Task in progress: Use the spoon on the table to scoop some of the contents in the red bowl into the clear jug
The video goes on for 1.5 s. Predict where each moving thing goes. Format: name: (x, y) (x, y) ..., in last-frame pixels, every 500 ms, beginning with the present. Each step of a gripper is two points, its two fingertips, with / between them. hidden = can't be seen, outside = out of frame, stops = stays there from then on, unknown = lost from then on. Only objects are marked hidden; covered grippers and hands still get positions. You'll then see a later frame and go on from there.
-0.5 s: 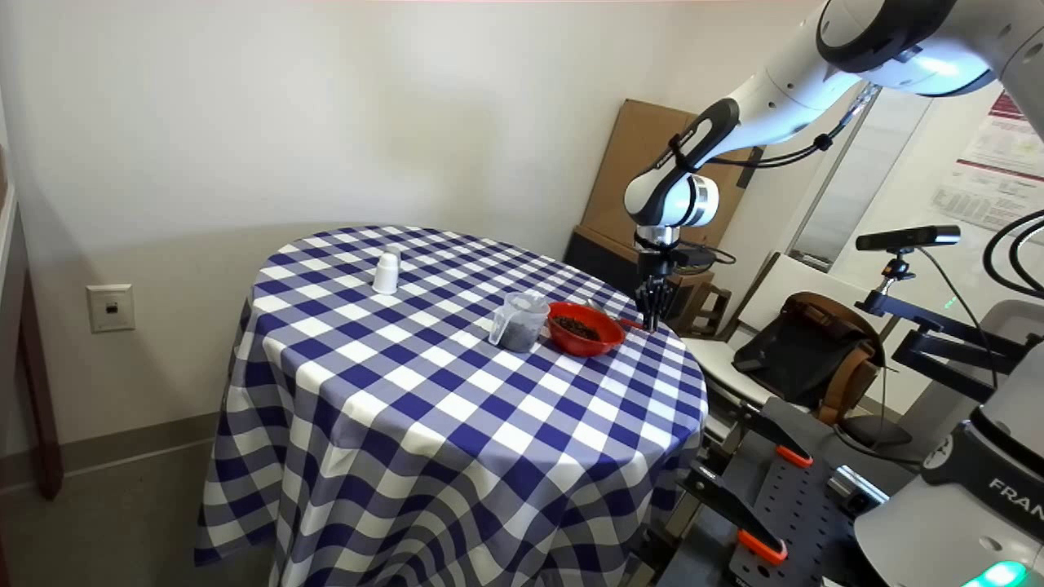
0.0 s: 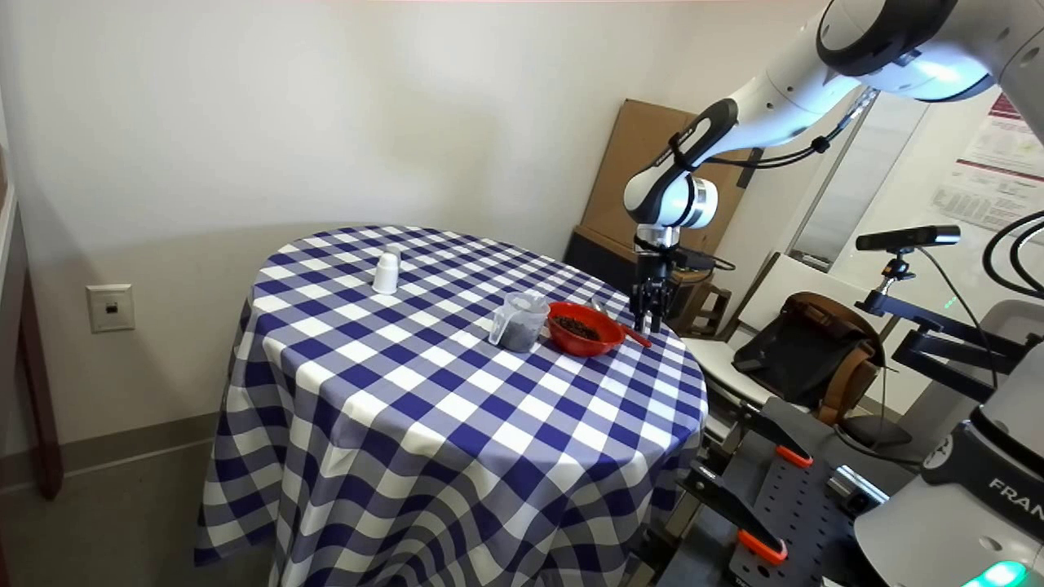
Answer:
gripper: (657, 332)/(642, 334) (620, 272)/(599, 265) (606, 217)/(586, 210) (616, 190)/(594, 180)

